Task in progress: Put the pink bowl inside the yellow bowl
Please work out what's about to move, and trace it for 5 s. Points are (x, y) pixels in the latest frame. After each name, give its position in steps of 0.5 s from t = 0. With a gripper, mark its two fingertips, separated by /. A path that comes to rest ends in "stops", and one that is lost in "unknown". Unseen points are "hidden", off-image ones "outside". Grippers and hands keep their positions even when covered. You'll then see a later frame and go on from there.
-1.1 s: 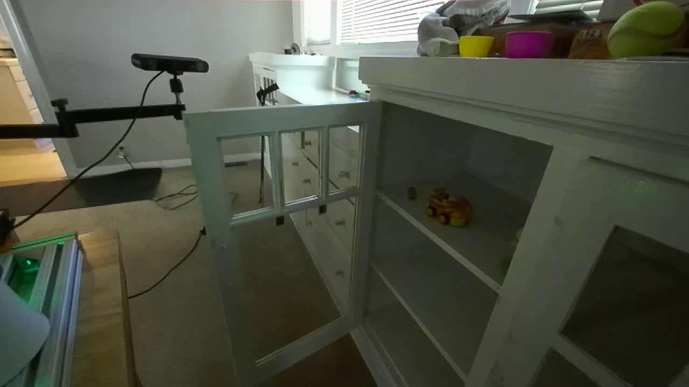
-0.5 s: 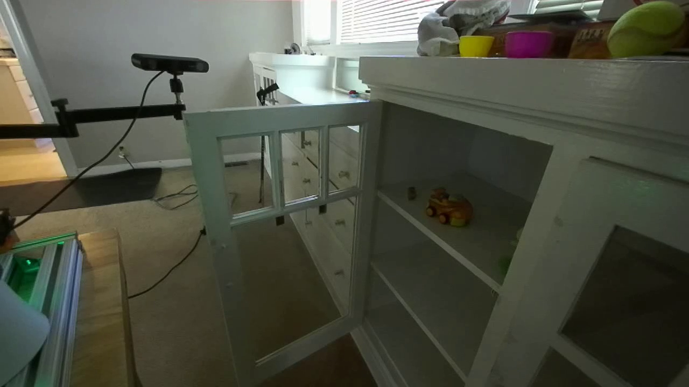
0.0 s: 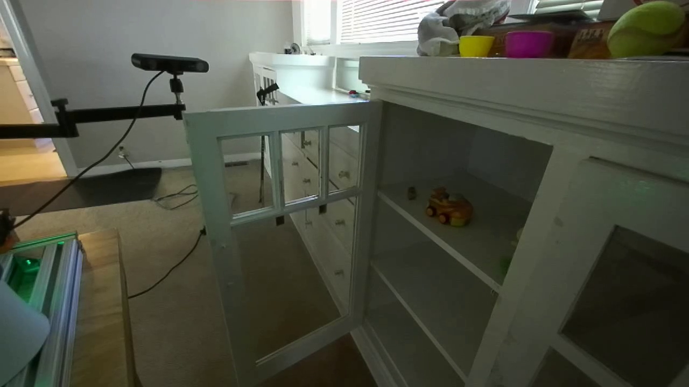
black robot gripper: outside (342, 8)/(421, 2) (395, 12)/(465, 3) (443, 19)/(504, 7) (475, 22)/(533, 14) (498, 26)/(552, 21) (505, 31)/(552, 30) (512, 37)/(551, 38) outside outside outside

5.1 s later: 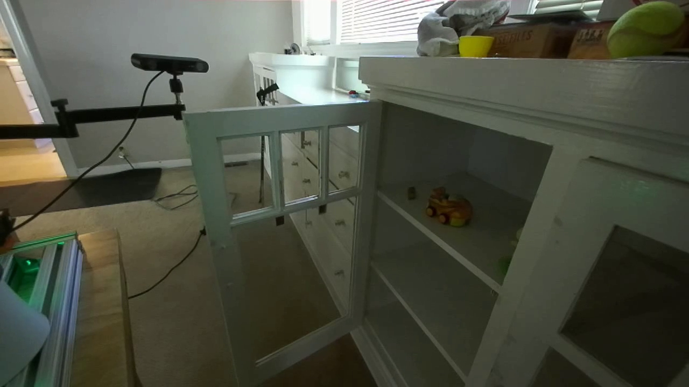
pink bowl: hidden hidden hidden (478, 8) (478, 13) (478, 18) (478, 23) (479, 29) (479, 34) stops
black robot gripper: outside outside outside (471, 6)/(496, 7) (469, 11)/(496, 12) (467, 17)/(495, 18) (468, 22)/(495, 23) (468, 27)/(495, 29) (467, 32)/(496, 33) (458, 32)/(504, 32) outside

